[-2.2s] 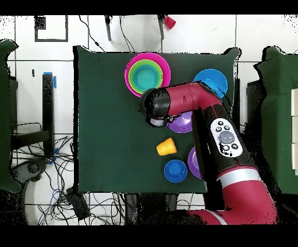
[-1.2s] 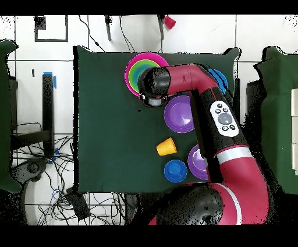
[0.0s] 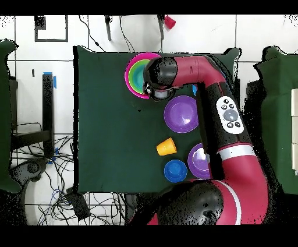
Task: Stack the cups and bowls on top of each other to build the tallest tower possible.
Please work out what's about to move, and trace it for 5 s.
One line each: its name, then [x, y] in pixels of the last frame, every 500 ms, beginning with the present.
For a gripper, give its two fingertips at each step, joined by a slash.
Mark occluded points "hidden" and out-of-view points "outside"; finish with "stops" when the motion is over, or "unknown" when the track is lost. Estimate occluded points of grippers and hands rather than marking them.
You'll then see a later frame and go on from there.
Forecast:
gripper: [153, 93]/[162, 93] [153, 93]/[162, 94] [156, 94]/[165, 95] [159, 94]/[168, 95] [161, 93]/[170, 94] [162, 93]/[171, 93] [162, 91]/[171, 91] [162, 92]/[170, 92] [159, 94]/[168, 94] [160, 100]/[169, 100] [167, 102]/[177, 103]

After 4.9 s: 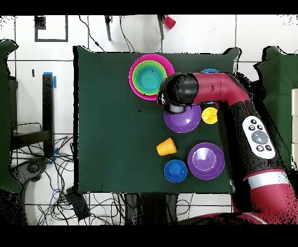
purple bowl: [183, 114] [183, 114] [183, 114] [183, 114] [183, 114] [180, 117] [182, 116] [185, 114] [185, 114] [186, 113] [179, 109]
gripper: [166, 101]/[175, 102] [169, 105]/[179, 105] [167, 110]/[176, 109] [163, 114]/[171, 114] [162, 120]/[171, 119] [162, 121]/[170, 121] [163, 121]/[170, 120] [168, 117]/[171, 116] [168, 116]/[170, 116] [169, 114]/[169, 114] [162, 111]/[162, 111]

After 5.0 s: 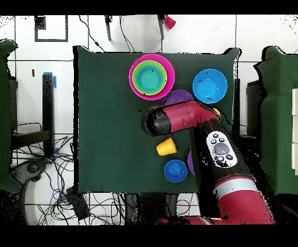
purple bowl: [179, 109] [174, 107] [172, 108] [167, 117] [157, 118] [150, 116] [148, 117] [147, 117] [148, 117] [149, 117] [148, 123]
gripper: [162, 111]/[162, 111] [156, 108]/[156, 108] [153, 108]/[153, 108] [149, 119]/[149, 119] [140, 120]/[140, 120] [130, 118]/[130, 118] [130, 118]/[130, 118] [129, 118]/[129, 118] [129, 117]/[129, 117] [129, 116]/[129, 116] [129, 123]/[129, 123]

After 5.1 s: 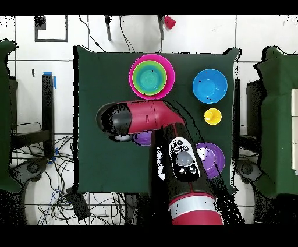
purple bowl: [147, 125] [144, 130] [140, 117] [136, 100] [130, 86] [130, 75] [131, 65] [132, 61] [130, 65] stops
gripper: [128, 124]/[128, 124] [125, 130]/[125, 130] [121, 114]/[121, 114] [115, 97]/[115, 97] [109, 82]/[109, 82] [110, 70]/[110, 70] [113, 64]/[113, 64] [112, 57]/[112, 57] [111, 61]/[111, 61] stops

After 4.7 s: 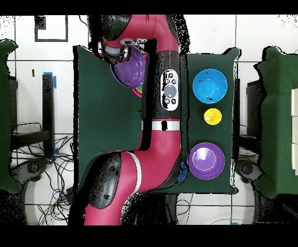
purple bowl: [129, 67] [129, 66] [131, 63] [145, 59] [159, 57] [170, 56] [162, 53] [151, 57] [141, 65] [137, 69] [135, 68]
gripper: [112, 62]/[112, 62] [111, 62]/[111, 62] [113, 59]/[113, 59] [128, 55]/[128, 55] [148, 51]/[148, 51] [151, 50]/[151, 50] [143, 45]/[143, 45] [132, 50]/[132, 50] [123, 57]/[123, 57] [121, 59]/[121, 59] [118, 59]/[118, 59]

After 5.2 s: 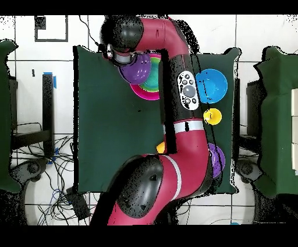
green bowl: [151, 75] [151, 75] [150, 75] [150, 75] [152, 75] [154, 76] [155, 75] [157, 74] [158, 73] hidden hidden
purple bowl: [134, 67] [136, 66] [141, 71] [145, 75] [149, 77] [152, 77] [154, 77] [156, 75] [157, 74] stops
gripper: [118, 59]/[118, 59] [119, 58]/[119, 58] [124, 63]/[124, 63] [127, 72]/[127, 72] [132, 73]/[132, 73] [134, 74]/[134, 74] [136, 72]/[136, 72] [140, 67]/[140, 67] [138, 68]/[147, 70] [138, 72]/[147, 74] [134, 71]/[144, 72]

